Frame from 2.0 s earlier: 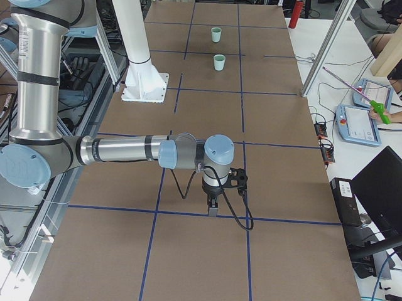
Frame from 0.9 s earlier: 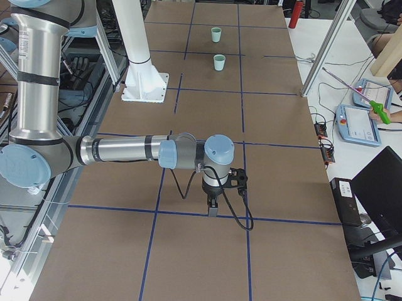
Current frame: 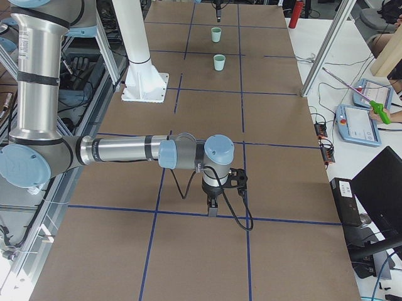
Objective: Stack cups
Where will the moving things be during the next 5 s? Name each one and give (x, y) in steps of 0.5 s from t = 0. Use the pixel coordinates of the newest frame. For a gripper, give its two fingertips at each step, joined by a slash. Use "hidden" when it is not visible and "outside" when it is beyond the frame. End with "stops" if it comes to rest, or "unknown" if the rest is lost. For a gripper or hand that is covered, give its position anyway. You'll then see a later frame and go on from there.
mint green cup: (216, 34) (216, 34) (216, 34) (216, 32) (217, 26) (218, 25) (220, 33) (222, 40) (223, 47) (222, 51) (221, 55)
right gripper: (219, 23)/(219, 19) (218, 26)/(218, 23) (217, 30)/(217, 27) (217, 30)/(217, 28) (217, 23)/(217, 21) (218, 22)/(218, 20) (220, 30)/(220, 28) (221, 37)/(221, 35) (223, 43)/(223, 41) (223, 46)/(223, 44) (223, 47)/(223, 44)

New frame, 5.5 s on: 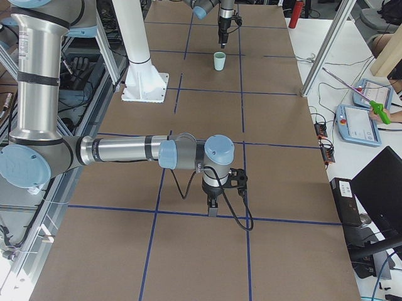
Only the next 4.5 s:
right gripper: (222, 48)/(222, 45) (229, 34)/(229, 31) (236, 22)/(236, 18) outside outside outside outside outside outside outside

